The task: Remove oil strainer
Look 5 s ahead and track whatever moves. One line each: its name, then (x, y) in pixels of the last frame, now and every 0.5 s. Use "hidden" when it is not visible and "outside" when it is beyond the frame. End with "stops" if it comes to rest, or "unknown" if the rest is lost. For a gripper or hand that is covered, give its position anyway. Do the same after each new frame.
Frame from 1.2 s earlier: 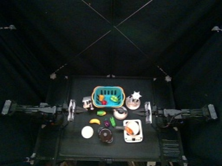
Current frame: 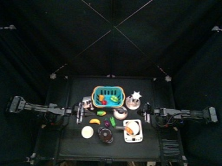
robot's left gripper: (91, 115) (92, 115) (99, 110) (112, 104) (123, 99) (127, 97) (129, 97) stops
robot's right gripper: (137, 113) (138, 111) (138, 108) stops

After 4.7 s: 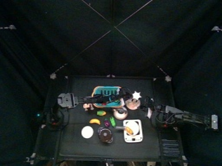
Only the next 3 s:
robot's left gripper: (131, 96) (131, 96) (130, 97) (129, 96) (128, 96) (127, 96) (126, 96)

